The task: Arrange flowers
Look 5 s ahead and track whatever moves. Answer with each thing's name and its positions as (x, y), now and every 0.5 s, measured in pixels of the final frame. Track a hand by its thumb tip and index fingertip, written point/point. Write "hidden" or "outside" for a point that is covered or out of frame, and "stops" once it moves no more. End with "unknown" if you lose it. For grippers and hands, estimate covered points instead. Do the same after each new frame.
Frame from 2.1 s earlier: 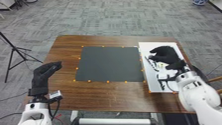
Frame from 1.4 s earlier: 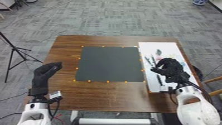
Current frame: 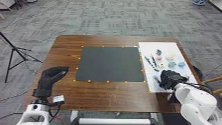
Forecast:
single green sprig: (158, 82) (152, 78) (124, 67) (98, 70) (91, 70) (91, 74) (90, 76) stops
left: (67, 72)/(69, 67) (63, 69)/(65, 64) (58, 67)/(60, 62) (44, 65)/(45, 61) (54, 65)/(54, 61) (59, 64)/(60, 60) (58, 64)/(59, 61) (50, 68)/(51, 64) (51, 71)/(52, 67) (55, 71)/(56, 67) (56, 70)/(57, 66)
right: (160, 85)/(161, 82) (152, 81)/(154, 79) (124, 69)/(125, 66) (98, 71)/(97, 68) (90, 67)/(90, 64) (89, 66)/(92, 63) (83, 64)/(90, 60) (79, 67)/(84, 66) (76, 90)/(80, 93) (78, 85)/(83, 86) (79, 83)/(85, 84)

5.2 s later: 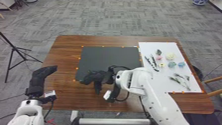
branched leafy green sprig: (181, 81) (181, 81) (181, 81) (181, 81) (181, 81) (181, 81) (180, 81) (178, 81) (161, 67) (129, 62) (113, 60)
left: (56, 70)/(57, 66) (56, 70)/(58, 66) (57, 70)/(58, 66) (58, 71)/(59, 67) (57, 72)/(58, 68) (56, 73)/(57, 69) (57, 73)/(58, 69) (56, 74)/(57, 70) (56, 74)/(57, 70) (57, 75)/(58, 71) (59, 75)/(60, 71)
right: (80, 82)/(85, 84) (80, 86)/(82, 87) (79, 85)/(81, 87) (83, 78)/(86, 78) (127, 70)/(131, 68) (177, 66)/(182, 63) (179, 80)/(186, 75) (179, 81)/(183, 77) (162, 68)/(164, 65) (129, 65)/(131, 61) (113, 62)/(115, 59)

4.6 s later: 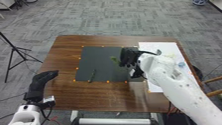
branched leafy green sprig: (119, 62) (111, 59) (106, 66) (107, 72) (107, 74) (107, 74) (108, 73) (109, 70) stops
left: (58, 75)/(59, 71) (59, 75)/(61, 71) (61, 75)/(62, 71) (61, 75)/(63, 71) (62, 76)/(63, 72) (64, 75)/(65, 72) (65, 76)/(66, 72) (67, 76)/(68, 72) (68, 76)/(69, 72) stops
right: (120, 65)/(121, 61) (111, 61)/(113, 58) (108, 66)/(110, 63) (108, 63)/(112, 58) (101, 61)/(100, 61) (96, 76)/(90, 69) (103, 76)/(99, 69) (102, 69)/(99, 62) (106, 61)/(103, 56) (117, 69)/(116, 66) (117, 76)/(118, 73)

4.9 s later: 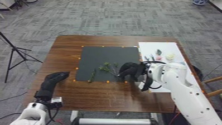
V-shaped dark green sprig: (152, 63) (152, 63) (152, 63) (152, 63) (152, 63) (152, 63) (152, 63) (152, 63) (152, 63) (150, 63) (146, 63)
right: (118, 76)/(119, 73) (112, 79)/(112, 75) (114, 80)/(116, 76) (113, 79)/(114, 75) (111, 78)/(112, 74) (108, 78)/(109, 75) (129, 64)/(129, 61) (138, 64)/(141, 60) (147, 65)/(152, 59) (148, 66)/(151, 61) (147, 66)/(148, 63)

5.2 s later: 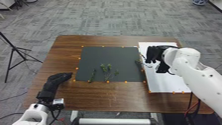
V-shaped dark green sprig: (143, 61) (134, 64) (128, 69) (127, 72) stops
right: (146, 62)/(147, 60) (136, 65)/(137, 62) (131, 69)/(132, 67) (129, 66)/(132, 63) (131, 64)/(137, 65) (137, 71)/(142, 77) (133, 74)/(138, 80) (129, 74)/(132, 80) (134, 68)/(137, 68) (140, 62)/(143, 57) (157, 63)/(160, 57)

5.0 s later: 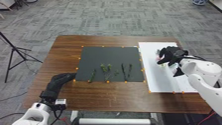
white flower: (162, 65) (162, 65) hidden (125, 63) (100, 69) (93, 70) (87, 70) (85, 72) stops
left: (75, 77)/(76, 73) (75, 77)/(76, 73) (59, 73)/(59, 69) (41, 68)/(39, 63) (45, 68)/(42, 63) (52, 66)/(49, 60) (57, 64)/(55, 59) (57, 65)/(55, 60) (56, 65)/(54, 60) (56, 65)/(54, 59) (54, 64)/(52, 59)
right: (157, 63)/(160, 57) (158, 70)/(159, 65) (150, 64)/(149, 61) (122, 63)/(120, 60) (97, 70)/(94, 67) (90, 70)/(87, 67) (85, 70)/(81, 67) (83, 69)/(79, 66) (87, 64)/(84, 58) (109, 35)/(111, 23) (163, 52)/(166, 45)

